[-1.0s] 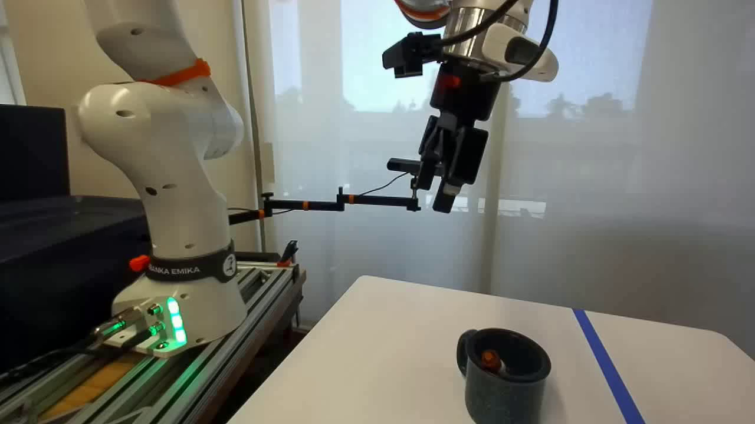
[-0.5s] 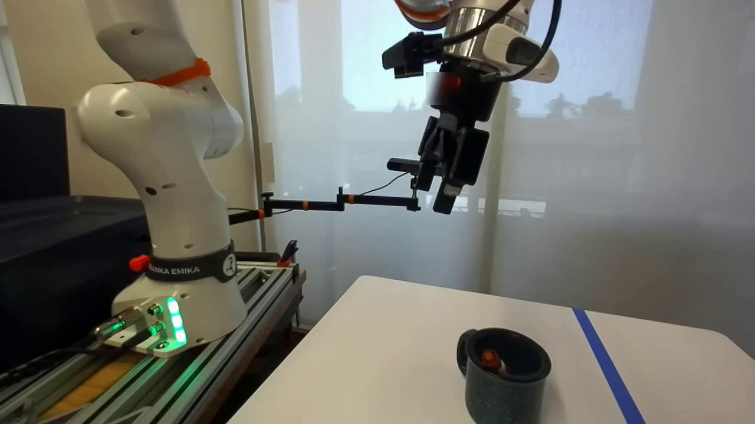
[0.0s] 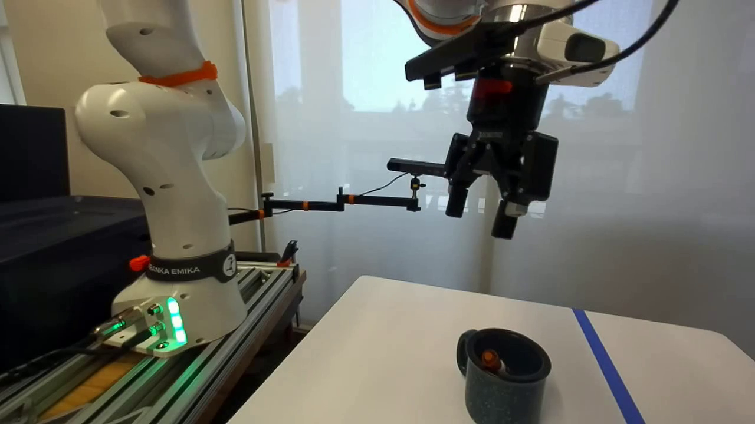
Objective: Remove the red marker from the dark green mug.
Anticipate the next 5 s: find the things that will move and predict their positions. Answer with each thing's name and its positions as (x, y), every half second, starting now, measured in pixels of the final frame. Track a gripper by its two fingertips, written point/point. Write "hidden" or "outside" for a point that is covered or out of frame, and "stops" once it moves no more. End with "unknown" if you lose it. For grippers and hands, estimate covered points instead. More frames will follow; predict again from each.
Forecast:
gripper: (500, 238)/(454, 219) (544, 291)/(481, 264) (544, 332)/(480, 298) (537, 346)/(477, 308) (530, 345)/(472, 307) (533, 336)/(476, 304) (523, 346)/(484, 322) (507, 354)/(490, 342) (510, 372)/(484, 351) (512, 380)/(487, 359) (506, 378)/(494, 368)

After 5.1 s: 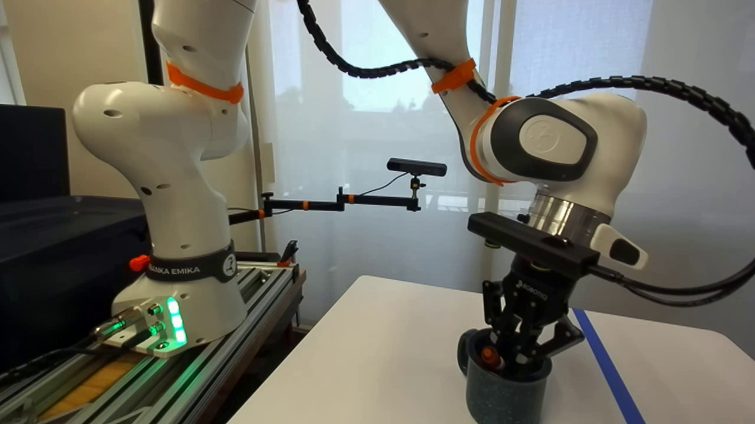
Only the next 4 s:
red marker: (506, 375) (502, 379) (498, 383) (494, 387) hidden hidden hidden hidden hidden
gripper: (507, 377)/(495, 367) (515, 351)/(503, 342) (498, 356)/(486, 346) (490, 395)/(482, 383) outside outside outside outside/(467, 363) (520, 385)/(486, 331)

